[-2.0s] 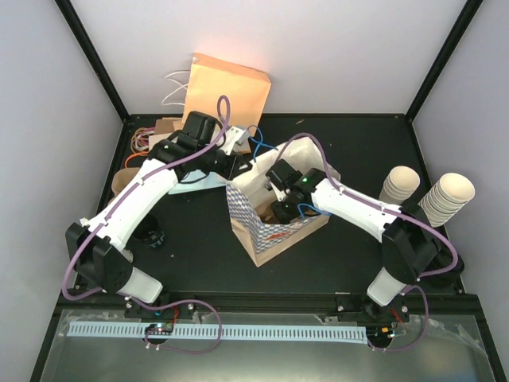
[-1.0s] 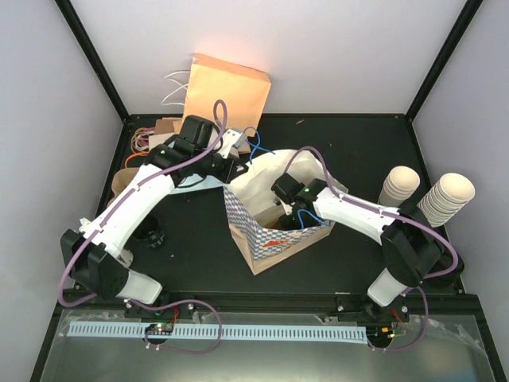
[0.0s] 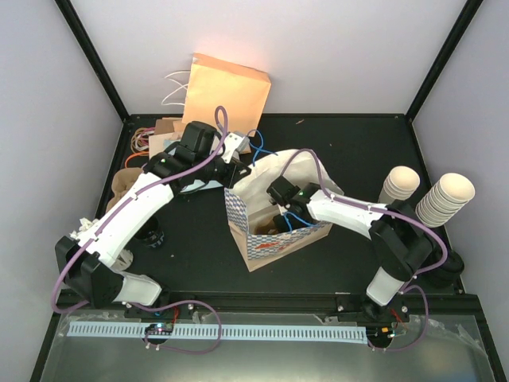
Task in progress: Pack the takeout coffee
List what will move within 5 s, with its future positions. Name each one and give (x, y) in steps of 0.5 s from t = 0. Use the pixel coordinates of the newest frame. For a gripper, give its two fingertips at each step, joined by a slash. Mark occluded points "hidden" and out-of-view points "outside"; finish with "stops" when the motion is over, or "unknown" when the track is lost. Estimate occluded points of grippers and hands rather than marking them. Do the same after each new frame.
checkered paper bag with blue handles: (280, 207) (280, 207) (281, 207) (281, 207) (282, 208) (284, 211) (285, 209) (282, 204) (279, 199) (276, 193) (274, 193)
brown pulp cup carrier: (276, 229) (276, 229) (276, 229) (276, 229) (277, 228) (277, 219) (277, 212) (280, 205) (283, 198) (286, 192) (282, 197)
right gripper: (274, 225)/(283, 234) (271, 227)/(281, 235) (267, 229)/(277, 237) (260, 231)/(270, 239) (261, 230)/(270, 239) (264, 218)/(272, 230) (261, 212)/(270, 227) (263, 204)/(272, 221) (266, 196)/(275, 215) (268, 190)/(277, 210) (265, 197)/(275, 215)

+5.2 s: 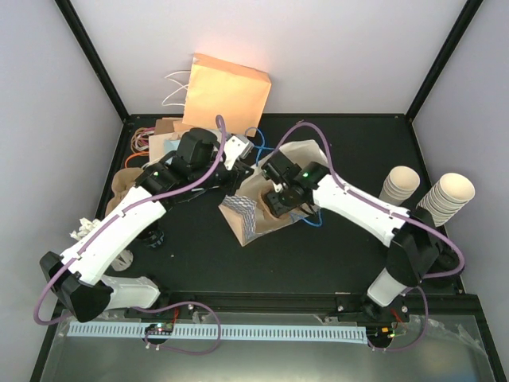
checkered paper bag with blue handles: (274, 193) (276, 192) (274, 189) (274, 195) (276, 199) (280, 201) (283, 202) (286, 212) (281, 204) (273, 197) (268, 196)
brown pulp cup carrier: (282, 198) (279, 206) (275, 209) (273, 218) (276, 222) (281, 221) (285, 220) (286, 227) (271, 225) (262, 210) (257, 201)
left gripper: (254, 169)/(253, 173) (252, 167)/(251, 170) (247, 163)/(246, 166) (248, 165)/(247, 168) (249, 168)/(248, 171) (252, 169)/(251, 173) (255, 171)/(254, 174) (261, 177)/(260, 180) (259, 177)/(257, 180) (250, 176)/(248, 179) (244, 179)/(242, 183)
right gripper: (264, 198)/(274, 216) (264, 208)/(273, 223) (259, 210)/(269, 224) (253, 202)/(263, 218) (260, 199)/(270, 217) (274, 194)/(285, 215) (288, 190)/(300, 213) (306, 147)/(307, 181) (308, 106)/(307, 147) (307, 153)/(311, 185) (303, 193)/(311, 218)

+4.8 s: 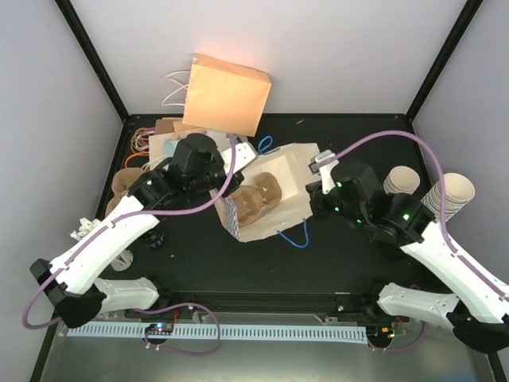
checkered paper bag with blue handles: (268, 193) (268, 203) (268, 214) (268, 224) (273, 225) (274, 226) (271, 228) (275, 229) (278, 231) (282, 230) (284, 226)
brown pulp cup carrier: (256, 199) (258, 205) (260, 212) (262, 218) (265, 220) (265, 223) (263, 222) (265, 218) (269, 219) (273, 220) (274, 220)
left gripper: (244, 175)/(242, 179) (244, 186)/(242, 190) (244, 197)/(242, 201) (243, 207)/(242, 211) (243, 208)/(242, 212) (242, 209)/(241, 213) (240, 210)/(239, 214) (241, 214)/(239, 218) (241, 218)/(239, 222) stops
right gripper: (307, 188)/(313, 213) (296, 202)/(305, 227) (286, 216)/(296, 240) (275, 231)/(288, 254) (275, 225)/(293, 253) (266, 231)/(286, 257) (250, 248)/(268, 265) (246, 248)/(262, 263) (245, 242)/(261, 258) (246, 236)/(260, 254) (246, 232)/(261, 249)

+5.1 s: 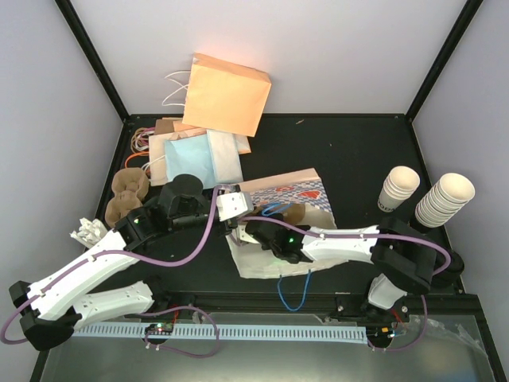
brown pulp cup carrier: (274, 220) (270, 225) (269, 225) (269, 225) (268, 224) (267, 221) (273, 215) (273, 214) (272, 213) (272, 210) (277, 208)
left gripper: (240, 221)/(239, 225) (242, 220)/(241, 224) (243, 220)/(241, 224) (243, 220)/(241, 224) (243, 219)/(241, 223) (246, 212)/(245, 216) (246, 212)/(244, 216) (247, 214)/(246, 218) (249, 217)/(248, 221) (249, 221)/(247, 225) (248, 225)/(246, 229)
right gripper: (246, 231)/(261, 248) (252, 231)/(265, 248) (252, 233)/(265, 250) (251, 232)/(264, 250) (257, 227)/(268, 245) (255, 237)/(270, 254) (251, 223)/(264, 242) (255, 220)/(265, 240) (258, 218)/(267, 238) (261, 216)/(269, 236) (265, 219)/(273, 238)

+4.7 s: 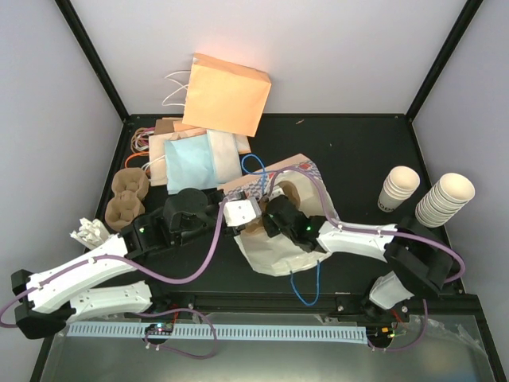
checkered paper bag with blue handles: (281, 216) (289, 215) (289, 225) (289, 223) (289, 220) (291, 220) (288, 218) (282, 210) (277, 187) (293, 174) (299, 165)
brown pulp cup carrier: (273, 208) (281, 207) (282, 212) (277, 211) (278, 212) (276, 219) (278, 226) (280, 228) (271, 210) hidden hidden
left gripper: (246, 223)/(244, 227) (250, 227)/(248, 231) (253, 228)/(251, 232) (249, 231)/(247, 235) (249, 229)/(247, 233) (255, 216)/(253, 220) (259, 196)/(258, 200) (261, 173)/(260, 177) (261, 159)/(260, 163) (270, 142)/(269, 146) (276, 133)/(271, 145)
right gripper: (262, 216)/(270, 236) (269, 221)/(276, 239) (274, 220)/(281, 237) (265, 222)/(271, 240) (264, 220)/(271, 237) (266, 220)/(274, 238) (266, 207)/(275, 228) (271, 182)/(279, 210) (305, 154)/(308, 189) (322, 163)/(323, 197) (325, 176)/(325, 207)

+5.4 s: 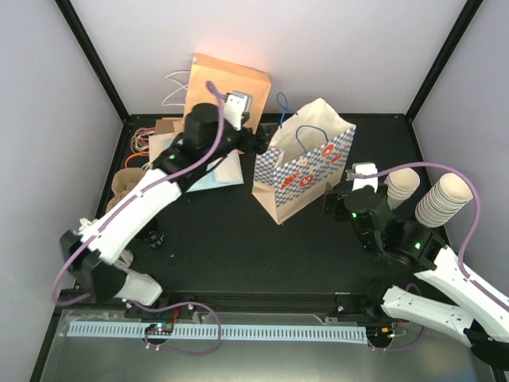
left gripper: (278, 127)/(269, 148) (243, 172)/(231, 196) (231, 197)/(218, 222) (231, 202)/(216, 228) stops
right gripper: (328, 184)/(326, 213) (320, 198)/(320, 225) (365, 167)/(360, 191) (412, 167)/(408, 179) (428, 158)/(437, 176) (434, 171)/(438, 187) (454, 181)/(460, 195) (457, 171)/(461, 189) stops

